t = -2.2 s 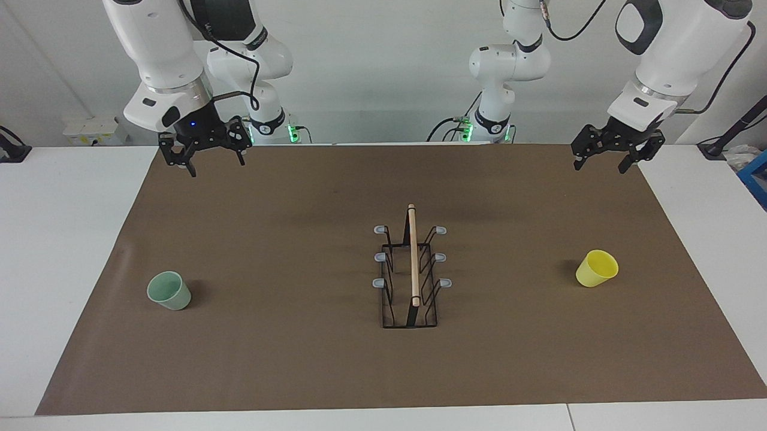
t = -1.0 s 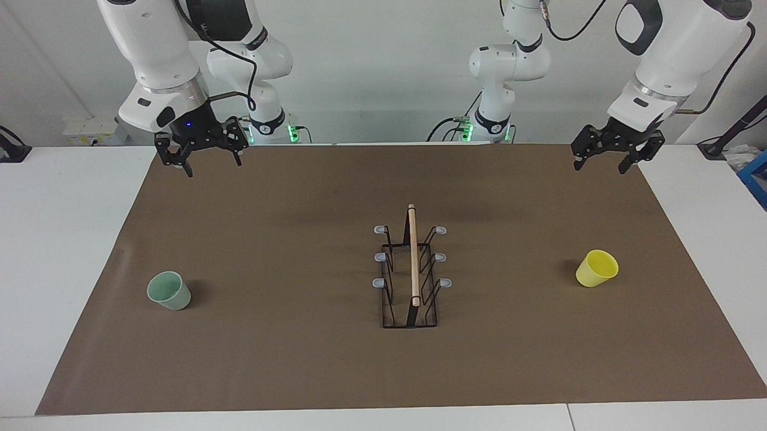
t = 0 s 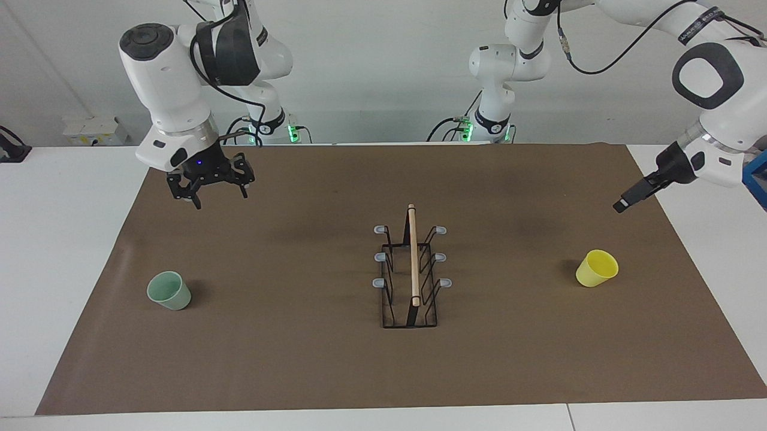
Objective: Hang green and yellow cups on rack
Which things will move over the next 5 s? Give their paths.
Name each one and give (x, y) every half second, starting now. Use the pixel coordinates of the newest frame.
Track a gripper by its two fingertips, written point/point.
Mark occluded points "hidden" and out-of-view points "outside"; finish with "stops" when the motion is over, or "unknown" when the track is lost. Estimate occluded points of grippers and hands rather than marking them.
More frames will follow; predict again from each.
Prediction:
yellow cup: (597, 268) (597, 268) (597, 268) (597, 268) (597, 268) (597, 268) (596, 268) (594, 271) (606, 275) (625, 271) (621, 243)
robot's left gripper: (620, 208)/(641, 196) (630, 234)/(632, 210) (646, 261)/(633, 233) (650, 280)/(628, 251) (619, 280)/(596, 253) (612, 283)/(586, 257) (606, 289)/(580, 263) (596, 294)/(573, 272) (609, 294)/(588, 275) (639, 287)/(616, 268) (633, 262)/(618, 244)
robot's right gripper: (201, 205)/(243, 195) (202, 236)/(243, 226) (193, 257)/(229, 240) (180, 269)/(205, 246) (173, 266)/(192, 239) (188, 280)/(188, 248) (193, 295)/(187, 264) (197, 301)/(190, 271) (191, 301)/(183, 272) (181, 303)/(172, 275) (169, 307)/(158, 280)

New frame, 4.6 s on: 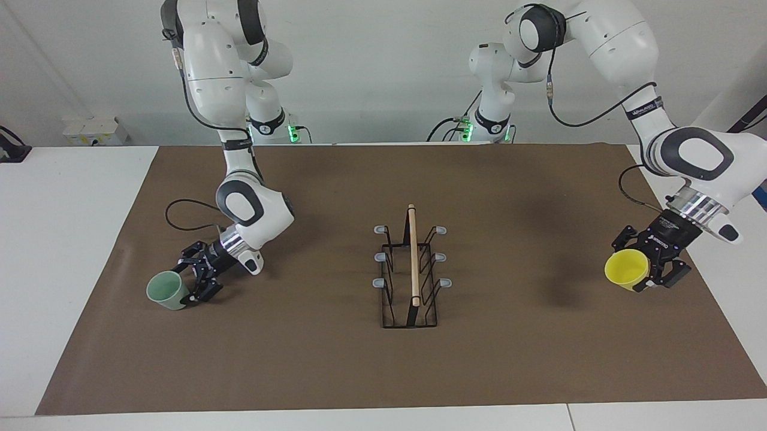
green cup: (168, 290) (163, 290) (157, 287) (154, 287) (149, 279) (150, 262) (168, 242) (189, 224) (192, 206) (207, 189) (268, 193)
yellow cup: (629, 269) (617, 238) (565, 225) (502, 233) (461, 234) (447, 227) (441, 230) (436, 240) stops
robot's left gripper: (644, 282)/(621, 263) (620, 257)/(609, 238) (555, 241)/(566, 225) (480, 250)/(500, 244) (445, 244)/(468, 244) (431, 234)/(454, 235) (430, 232)/(451, 232) (427, 227)/(458, 227) (442, 226)/(476, 223) (495, 220)/(533, 217) (547, 202)/(589, 204)
robot's right gripper: (180, 304)/(170, 276) (166, 307)/(156, 281) (161, 307)/(153, 285) (160, 306)/(153, 287) (145, 300)/(141, 282) (151, 280)/(154, 259) (173, 252)/(185, 229) (189, 244)/(203, 221) (193, 224)/(206, 201) (207, 201)/(221, 179) (276, 207)/(288, 183)

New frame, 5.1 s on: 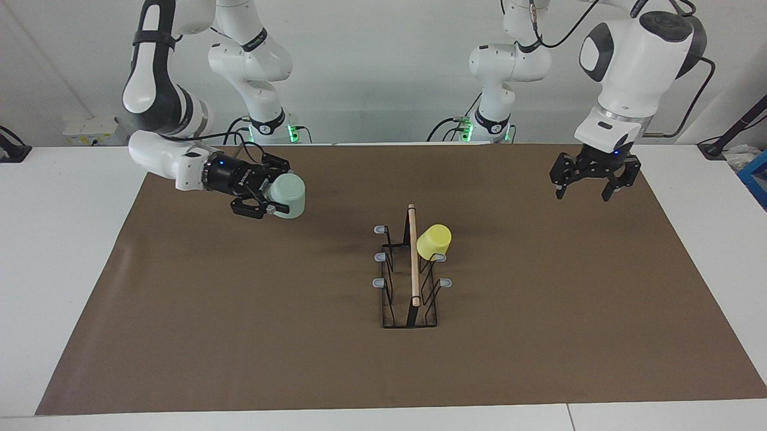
green cup: (285, 195) (333, 200) (363, 209) (373, 224) (385, 225) (384, 229) (382, 234) stops
robot's left gripper: (563, 195)/(605, 197) (586, 176)/(631, 179) (587, 171)/(631, 174) (585, 172)/(629, 175) (586, 172)/(630, 175) (584, 172)/(627, 175) stops
robot's right gripper: (292, 209)/(305, 185) (337, 212)/(350, 189) (367, 224)/(380, 201) (380, 235)/(393, 214) (386, 237)/(398, 215) (385, 241)/(397, 220) (380, 245)/(396, 216) (378, 248)/(395, 219) (372, 252)/(388, 225) (345, 260)/(360, 233) (300, 263)/(312, 236)

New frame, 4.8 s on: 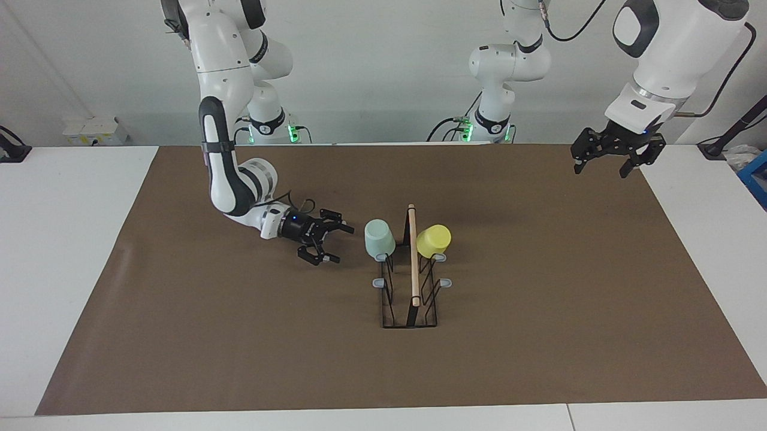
robot's right gripper: (327, 262)/(339, 236) (285, 257)/(297, 229) (261, 255)/(271, 223) (241, 244)/(255, 209) (213, 205)/(235, 172) (183, 190)/(220, 165) (167, 193)/(209, 175) (161, 177)/(205, 164) (166, 176)/(209, 164) (164, 176)/(207, 165) (170, 175)/(214, 163)

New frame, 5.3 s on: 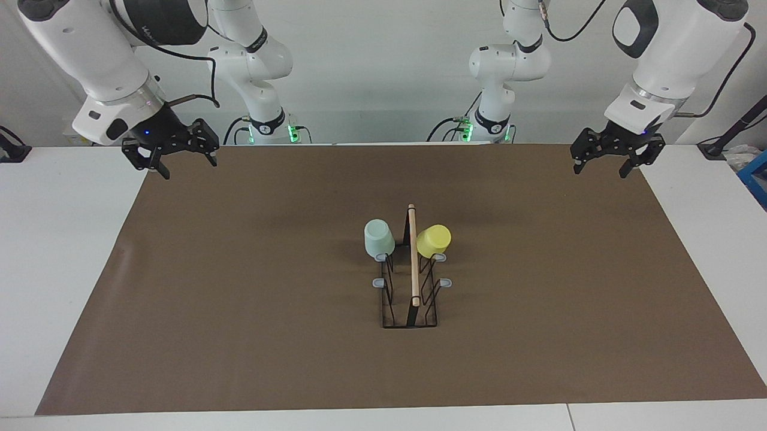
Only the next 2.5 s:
robot's right gripper: (170, 175)/(213, 163) (169, 175)/(213, 163) (168, 175)/(212, 163) (164, 174)/(208, 164) (155, 172)/(200, 166) (147, 174)/(194, 169)

